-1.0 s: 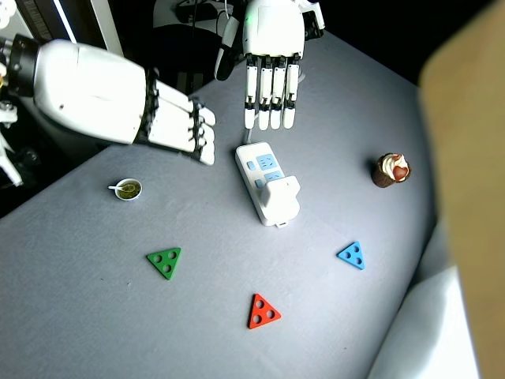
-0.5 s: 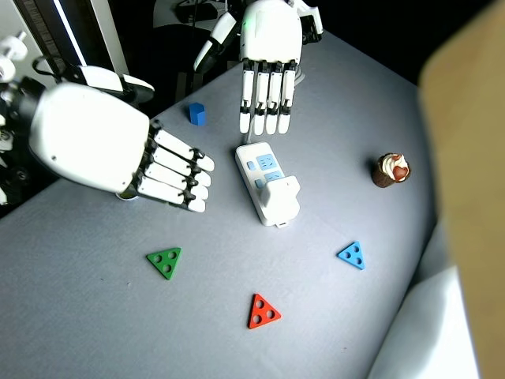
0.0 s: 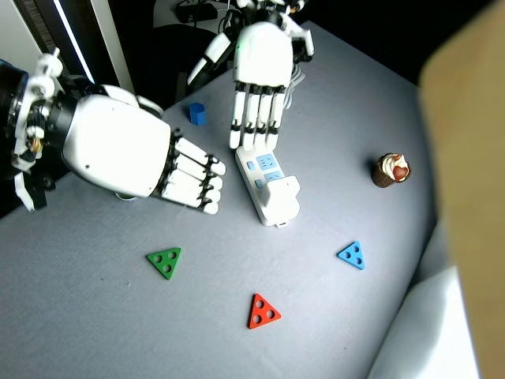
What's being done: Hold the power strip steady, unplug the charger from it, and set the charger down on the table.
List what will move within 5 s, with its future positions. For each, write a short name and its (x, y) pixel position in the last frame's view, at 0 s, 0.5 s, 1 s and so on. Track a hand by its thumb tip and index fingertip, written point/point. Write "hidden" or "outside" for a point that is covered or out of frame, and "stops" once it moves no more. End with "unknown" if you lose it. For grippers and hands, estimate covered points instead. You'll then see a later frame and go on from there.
left robot hand: (163, 115)/(223, 170) (173, 128)/(234, 164) (181, 137)/(248, 162) (192, 142)/(265, 166) (214, 149)/(286, 175) (236, 158)/(301, 190) (251, 169)/(310, 203) (256, 176)/(313, 208) (257, 182)/(306, 209) (257, 192)/(291, 209) (260, 191)/(294, 206)
right robot hand: (190, 84)/(234, 147) (192, 97)/(237, 156) (194, 107)/(240, 163) (196, 112)/(241, 166) stops

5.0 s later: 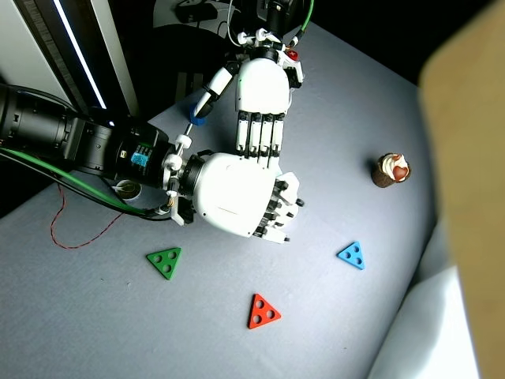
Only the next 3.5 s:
white charger: (281, 193) (281, 198) (240, 207) (220, 203) (223, 209) (228, 212) stops
left robot hand: (260, 191)/(294, 206) (257, 197)/(295, 212) (219, 207)/(257, 216) (201, 205)/(245, 202) (197, 186)/(249, 177) (183, 144)/(237, 136) (159, 123)/(222, 133) (134, 109)/(205, 129)
right robot hand: (196, 115)/(240, 169) (196, 116)/(239, 170) (196, 116)/(239, 170) (195, 116)/(239, 170) (195, 115)/(239, 169) (195, 113)/(239, 168) (193, 106)/(239, 164) (189, 95)/(240, 158)

